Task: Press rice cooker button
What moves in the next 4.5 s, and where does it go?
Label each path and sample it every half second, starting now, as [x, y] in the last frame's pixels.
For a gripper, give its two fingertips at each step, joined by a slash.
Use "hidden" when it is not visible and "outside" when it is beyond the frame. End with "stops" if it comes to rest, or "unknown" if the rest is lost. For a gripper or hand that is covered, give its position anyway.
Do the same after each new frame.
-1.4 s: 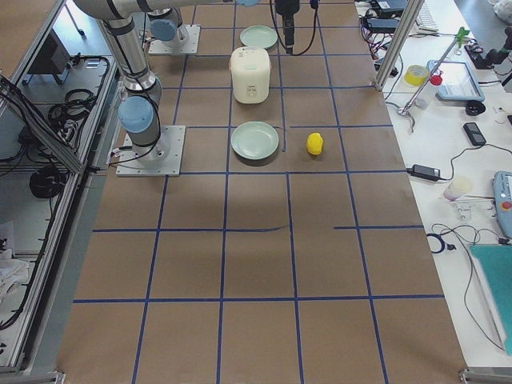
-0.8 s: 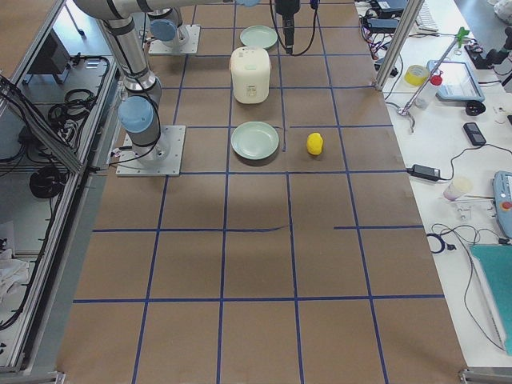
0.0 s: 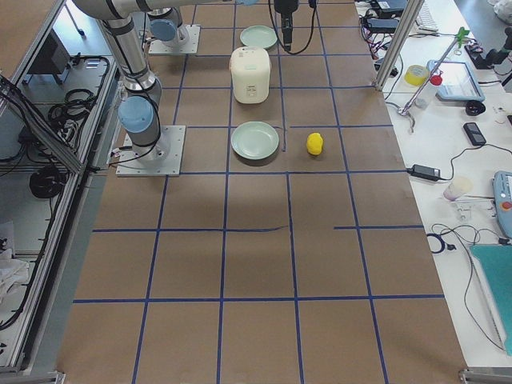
black robot gripper: [286, 51]/[289, 51] [277, 45]/[279, 45] [266, 51]/[268, 51] [255, 60]/[257, 60] [248, 65]/[251, 65] [249, 67]/[252, 67] [253, 66]/[255, 66] [261, 62]/[263, 62] [271, 62]/[274, 62] [283, 63]/[285, 63]

